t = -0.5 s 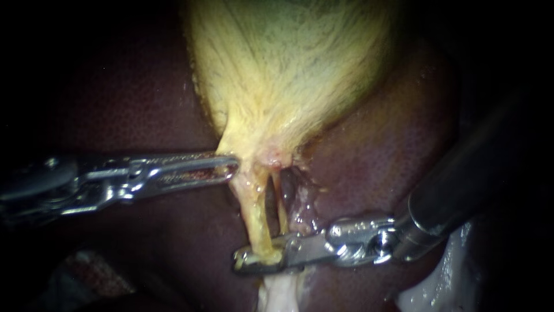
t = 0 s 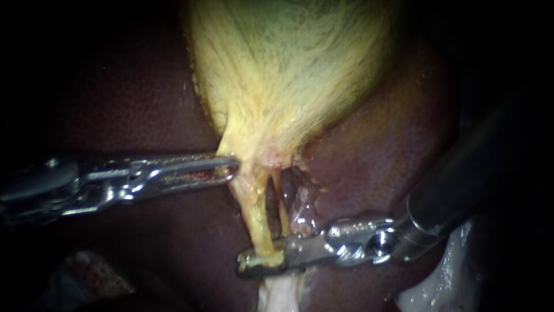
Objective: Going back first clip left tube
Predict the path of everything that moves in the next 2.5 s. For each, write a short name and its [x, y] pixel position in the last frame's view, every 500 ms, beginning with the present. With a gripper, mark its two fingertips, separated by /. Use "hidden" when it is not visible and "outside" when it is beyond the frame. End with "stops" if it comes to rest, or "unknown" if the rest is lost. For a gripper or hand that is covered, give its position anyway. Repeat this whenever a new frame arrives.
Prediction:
thick yellowish tube (cystic duct): [257, 219] [260, 215] [261, 214] [262, 214] [264, 214] [271, 215]
small pale surgical clip: [260, 259] [259, 239] [259, 238] [259, 239] [259, 240] [260, 243]
left gripper: [239, 162]/[237, 173] [239, 163]/[237, 174] [240, 162]/[239, 173] [242, 160]/[240, 171] [245, 159]/[243, 169] [265, 158]/[263, 168]
right gripper: [239, 256]/[238, 272] [247, 217]/[247, 261] [275, 200]/[276, 251] [308, 185]/[308, 240] [338, 172]/[338, 231] [340, 174]/[341, 233]

